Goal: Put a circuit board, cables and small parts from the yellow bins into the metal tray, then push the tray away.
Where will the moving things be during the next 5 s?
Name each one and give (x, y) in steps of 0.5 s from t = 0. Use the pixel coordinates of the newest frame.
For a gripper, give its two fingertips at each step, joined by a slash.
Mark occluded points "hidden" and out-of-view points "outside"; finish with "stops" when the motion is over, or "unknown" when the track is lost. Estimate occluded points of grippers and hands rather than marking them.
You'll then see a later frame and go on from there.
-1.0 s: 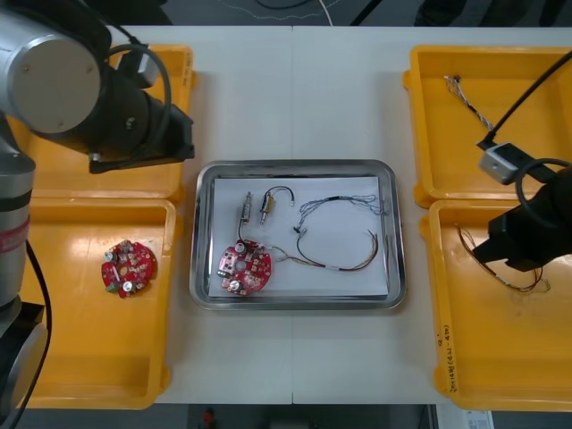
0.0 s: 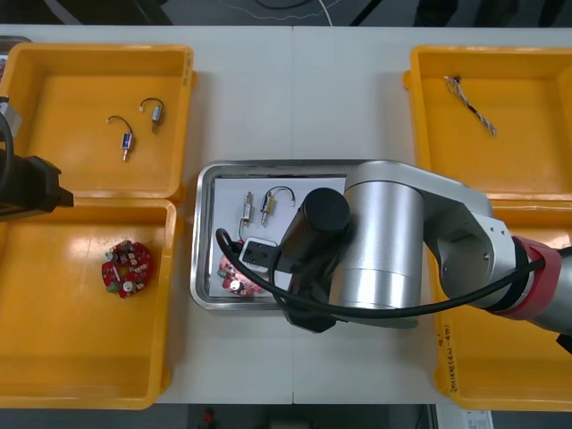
metal tray: (298, 234) (298, 234) (298, 233) (297, 230) (297, 208) (299, 177) (298, 147) (298, 127) (299, 111) (301, 96) (301, 89)
robot's left gripper: (69, 203)/(36, 210) (55, 210)/(21, 217) stops
robot's right gripper: (298, 306)/(307, 275) (298, 325)/(302, 293) (295, 319)/(298, 289) (294, 304)/(295, 293) (293, 283)/(294, 274) (298, 237)/(299, 230) (297, 206)/(297, 199) (294, 173)/(295, 166) (294, 150)/(294, 144) (298, 145)/(299, 130) (295, 157)/(299, 129)

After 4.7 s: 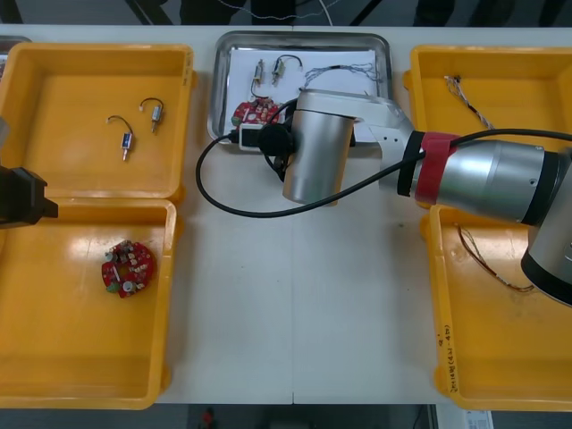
robot's right gripper: (297, 150)/(298, 123) (284, 173)/(290, 145) (329, 204)/(342, 174) (372, 201)/(398, 182) (481, 188)/(513, 182) (550, 230)/outside outside outside stops

